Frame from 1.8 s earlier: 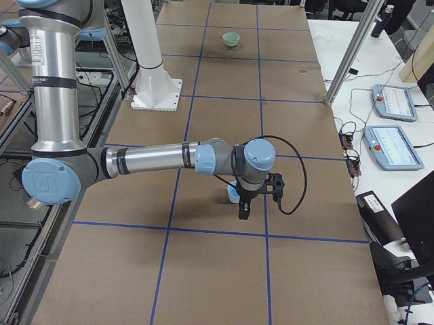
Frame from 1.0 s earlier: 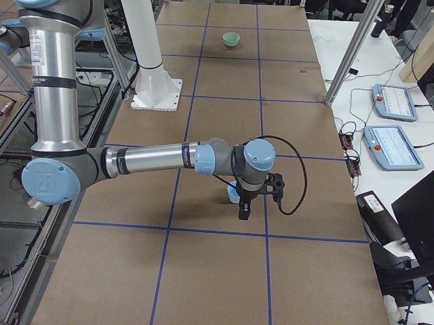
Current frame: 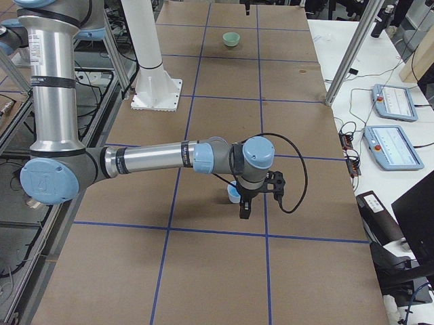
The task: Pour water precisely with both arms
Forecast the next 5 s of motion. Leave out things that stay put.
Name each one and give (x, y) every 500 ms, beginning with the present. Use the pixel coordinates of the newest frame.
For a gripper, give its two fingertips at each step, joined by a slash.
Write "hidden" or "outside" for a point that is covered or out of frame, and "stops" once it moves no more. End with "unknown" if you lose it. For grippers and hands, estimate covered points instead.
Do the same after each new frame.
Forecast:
green bowl: (231, 39) (231, 39) (231, 39) (231, 39) (231, 39) (231, 39) (233, 40) (235, 41) (243, 49) (251, 65) (249, 88)
robot's left gripper: (252, 8)/(252, 13) (246, 21)/(246, 26) (242, 27)/(242, 32) (238, 29)/(237, 34) (236, 31)/(236, 34) (236, 32)/(236, 34) (235, 33)/(235, 33) (236, 34)/(236, 34) (249, 39)/(249, 39) (254, 59)/(254, 59) (249, 81)/(249, 81)

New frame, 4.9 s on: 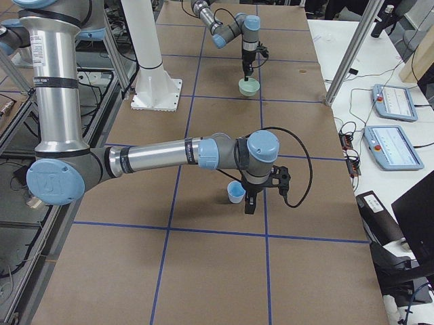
robot's left gripper: (250, 79)/(250, 79) (248, 85)/(248, 85) (245, 82)/(248, 87) (255, 64)/(260, 70) (257, 58)/(262, 63) (256, 56)/(260, 62) stops
robot's right gripper: (249, 187)/(248, 210) (250, 185)/(249, 208) (250, 184)/(250, 206) (249, 176)/(250, 198) (238, 170)/(238, 190) (224, 173)/(222, 193) (222, 172)/(216, 189) (221, 174)/(213, 189) (226, 174)/(219, 188) (227, 174)/(221, 189) (231, 178)/(225, 193)

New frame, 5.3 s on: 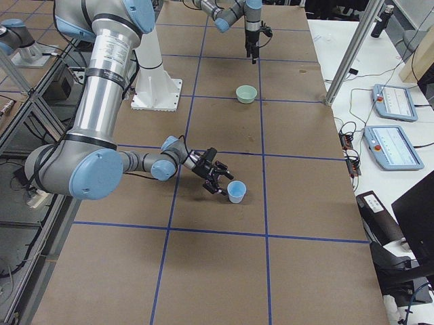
light blue cup: (236, 192) (236, 192) (236, 192) (236, 192) (236, 194) (236, 196) (237, 198) (237, 200) (239, 199) (242, 199) (244, 200)
robot's right gripper: (233, 180)/(227, 194) (234, 181)/(228, 195) (234, 184)/(228, 198) (234, 188)/(228, 202) (235, 190)/(229, 204) (237, 196)/(231, 210) (240, 197)/(233, 211) (241, 198)/(234, 212) (246, 197)/(239, 212) (247, 201)/(241, 216) (249, 202)/(243, 216)

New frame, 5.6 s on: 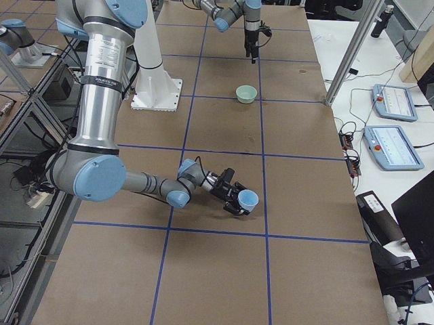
light blue cup: (248, 200) (260, 188) (266, 165) (269, 136) (262, 120) (251, 108) (241, 97) (240, 93) (240, 89) (238, 89) (236, 89)
robot's left gripper: (252, 56)/(257, 62) (252, 55)/(257, 61) (252, 55)/(257, 62) (252, 55)/(257, 61) (255, 49)/(260, 55) (257, 36)/(259, 43) (259, 30)/(259, 38) stops
robot's right gripper: (253, 202)/(250, 214) (263, 193)/(261, 205) (271, 168)/(271, 179) (270, 135)/(274, 146) (259, 117)/(265, 127) (250, 102)/(256, 111) (238, 97)/(244, 105) (234, 93)/(241, 99) (236, 89)/(243, 95) (235, 90)/(242, 96) (233, 92)/(240, 98)

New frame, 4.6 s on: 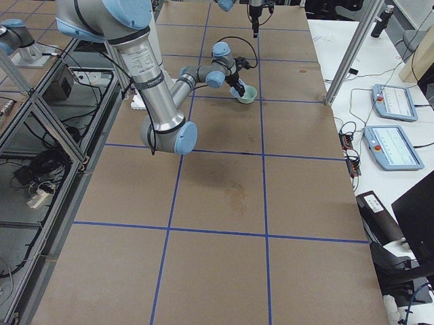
light blue cup: (237, 89) (235, 90) (234, 90) (234, 88) (235, 87) (240, 84) (249, 79) (257, 74) (260, 96) (261, 121) (263, 146)
robot's right gripper: (234, 90)/(241, 96) (232, 92)/(239, 98) (231, 90)/(237, 97) (232, 87)/(238, 94) (231, 87)/(238, 94) (232, 85)/(239, 92) (238, 80)/(245, 87) (254, 75)/(259, 84) (270, 88)/(272, 97) (275, 124)/(272, 134) (271, 150)/(265, 161)

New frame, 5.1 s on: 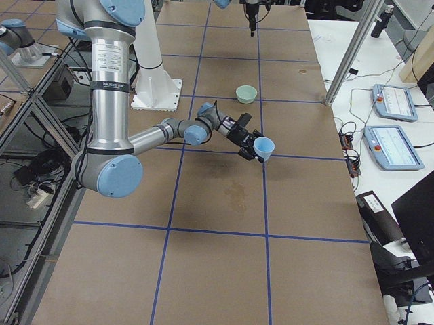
light blue cup: (263, 148) (256, 160) (249, 171) (246, 175) (246, 173) (242, 175) (236, 180) (231, 186) (229, 187) stops
robot's right gripper: (270, 152)/(264, 162) (261, 163)/(255, 173) (255, 176)/(249, 186) (252, 177)/(246, 187) (254, 172)/(247, 182) (251, 179)/(244, 189) (243, 185)/(236, 196) (238, 187)/(232, 198) (236, 187)/(230, 198) stops

